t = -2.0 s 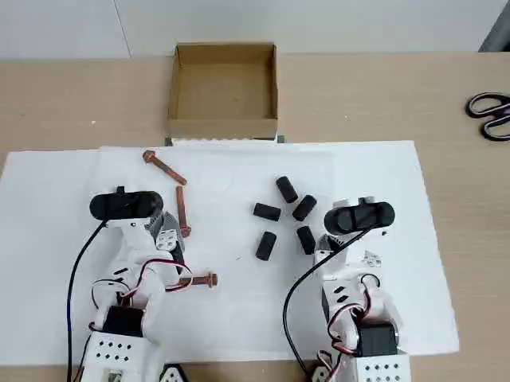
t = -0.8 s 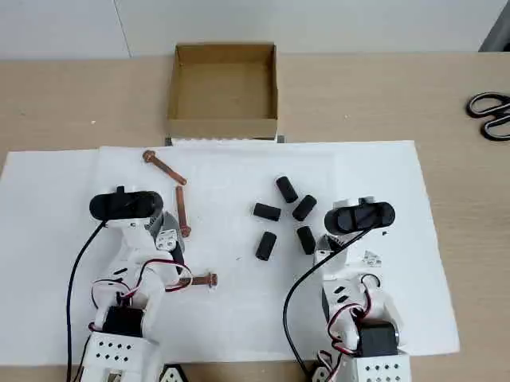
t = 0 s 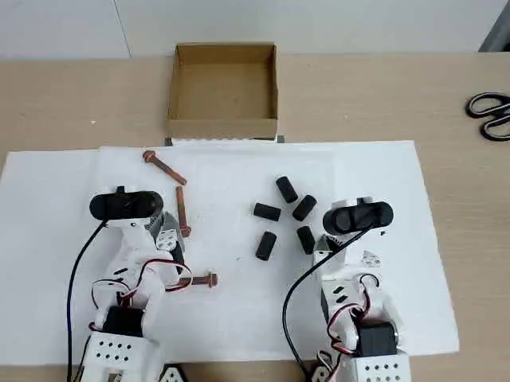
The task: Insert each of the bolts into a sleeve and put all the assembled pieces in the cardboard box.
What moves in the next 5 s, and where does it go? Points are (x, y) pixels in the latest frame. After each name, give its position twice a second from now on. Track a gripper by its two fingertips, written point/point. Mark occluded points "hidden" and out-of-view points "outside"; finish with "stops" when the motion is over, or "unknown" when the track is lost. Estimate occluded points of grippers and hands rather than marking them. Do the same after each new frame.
left gripper: (159, 212)/(167, 212) (159, 212)/(167, 212) (159, 212)/(167, 212) (161, 208)/(168, 207) (134, 212)/(142, 210) (106, 219)/(114, 217) (111, 228)/(119, 228) (114, 232)/(122, 232) stops
right gripper: (324, 235)/(332, 233) (335, 226)/(344, 224) (363, 227)/(372, 227) (374, 232)/(382, 234) (372, 228)/(381, 231) (343, 226)/(353, 226) (313, 226)/(326, 224) (296, 228)/(318, 222) (291, 236)/(318, 227) (292, 240)/(319, 231) (298, 244)/(319, 236)

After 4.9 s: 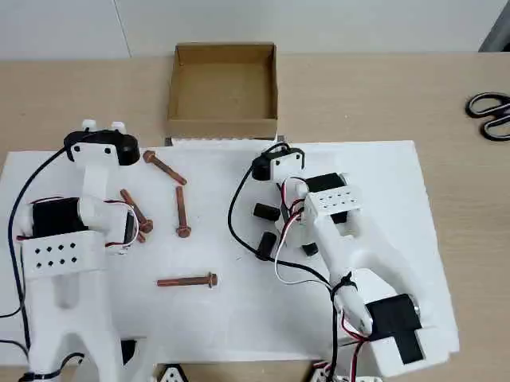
black sleeve: (307, 241) (308, 242) (308, 243) (313, 234) (333, 239) (343, 241) stops
left gripper: (114, 232)/(123, 232) (114, 232)/(123, 232) (115, 234)/(124, 234) (127, 232)/(136, 233) (163, 242)/(169, 248) (171, 270)/(175, 286) (173, 272)/(177, 294) (177, 271)/(181, 290) (188, 275)/(190, 292) (189, 276)/(191, 289) (190, 276)/(191, 286)
right gripper: (297, 244)/(320, 236) (300, 245)/(317, 238) (300, 246)/(316, 239) (306, 238)/(321, 231) (325, 241)/(341, 236) (335, 243)/(351, 238) stops

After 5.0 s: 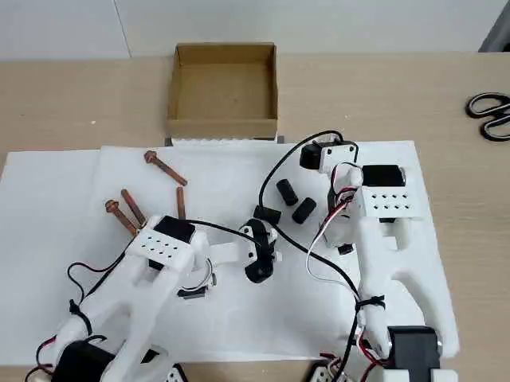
copper bolt: (187, 280) hidden (182, 173) (153, 191) (165, 199) (190, 212) (210, 223) (217, 234) (222, 251) (228, 255) (232, 257)
black sleeve: (343, 241) (346, 239) (351, 227) (330, 225) (275, 249) (238, 263) (234, 262) (233, 262) hidden hidden (230, 254)
left gripper: (190, 276)/(191, 286) (190, 232)/(195, 241) (177, 164)/(190, 168) (148, 181)/(163, 183) (155, 191)/(171, 185) (176, 203)/(194, 195) (195, 211)/(214, 205) (203, 221)/(221, 216) (209, 237)/(228, 235) (210, 239)/(233, 243) (211, 240)/(237, 250)
right gripper: (335, 243)/(351, 238) (338, 242)/(354, 237) (342, 232)/(361, 225) (319, 229)/(340, 221) (262, 254)/(282, 242) (226, 268)/(245, 254) (222, 267)/(241, 253) (222, 266)/(242, 253) (219, 265)/(238, 253) (220, 261)/(239, 250) (220, 258)/(239, 247)

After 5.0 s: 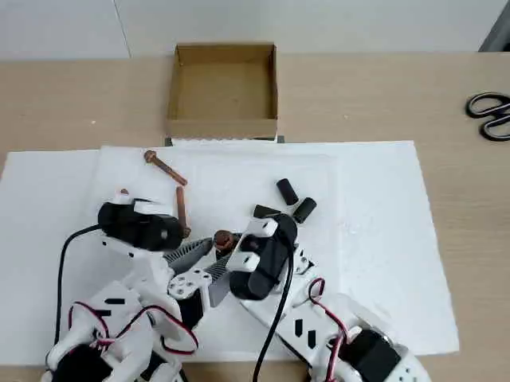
left gripper: (211, 240)/(237, 250) (190, 227)/(202, 228) (143, 231)/(152, 232) (145, 235)/(153, 236) (146, 239)/(154, 240) stops
right gripper: (220, 258)/(239, 247) (224, 262)/(243, 250) (272, 232)/(290, 223) (268, 172)/(285, 165) (264, 113)/(280, 107) (252, 88)/(267, 83) (243, 79)/(258, 74) (241, 86)/(257, 80) (244, 124)/(261, 119) (247, 163)/(267, 158) (256, 180)/(277, 174)

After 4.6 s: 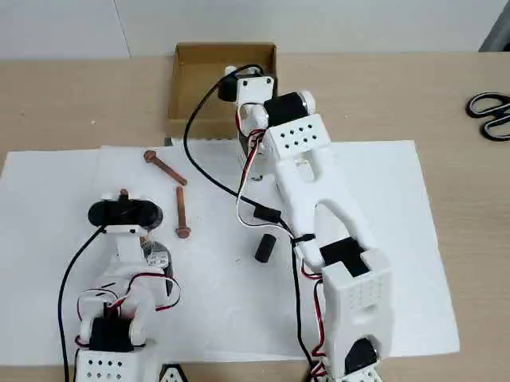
black sleeve: hidden hidden (287, 189) (289, 192) (289, 174) (298, 192) (319, 216) (332, 227) (337, 229) (343, 231) (345, 233)
left gripper: (146, 240)/(155, 241) (146, 240)/(155, 241) (146, 240)/(155, 241) (146, 240)/(155, 241) (145, 233)/(154, 233) (132, 203)/(142, 201) (142, 176)/(153, 167) (142, 156)/(156, 143) (143, 156)/(158, 142) (151, 165)/(165, 152) (155, 168)/(168, 155)
right gripper: (248, 170)/(268, 166) (258, 183)/(279, 177) (268, 196)/(291, 188) (281, 195)/(297, 189) (281, 177)/(297, 171) (290, 194)/(306, 188) (311, 217)/(327, 213) (324, 228)/(340, 225) (329, 230)/(345, 227) (335, 232)/(351, 229) (337, 234)/(353, 231)

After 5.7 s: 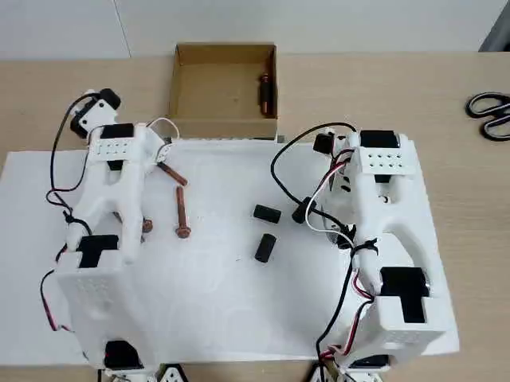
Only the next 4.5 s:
copper bolt: (164, 167) (161, 172) (164, 173) (178, 147) (172, 173) (175, 188) (190, 200) (206, 213) (216, 222) (217, 224)
black sleeve: (345, 234) (345, 234) (342, 228) hidden (332, 225) (312, 240) (284, 249) (256, 258) (237, 265) (233, 268)
left gripper: (151, 165)/(161, 156) (150, 168)/(159, 162) (152, 168)/(161, 162) (163, 137)/(174, 131) (162, 155)/(175, 152) (170, 169)/(189, 166) (181, 181)/(200, 177) (193, 193)/(210, 188) (201, 200)/(218, 195) (202, 200)/(219, 196)
right gripper: (337, 235)/(353, 232) (337, 235)/(353, 232) (334, 229)/(350, 226) (324, 200)/(342, 196) (323, 230)/(343, 224) (298, 244)/(320, 233) (270, 252)/(291, 241) (242, 261)/(263, 249) (223, 269)/(244, 256) (220, 271)/(241, 259)

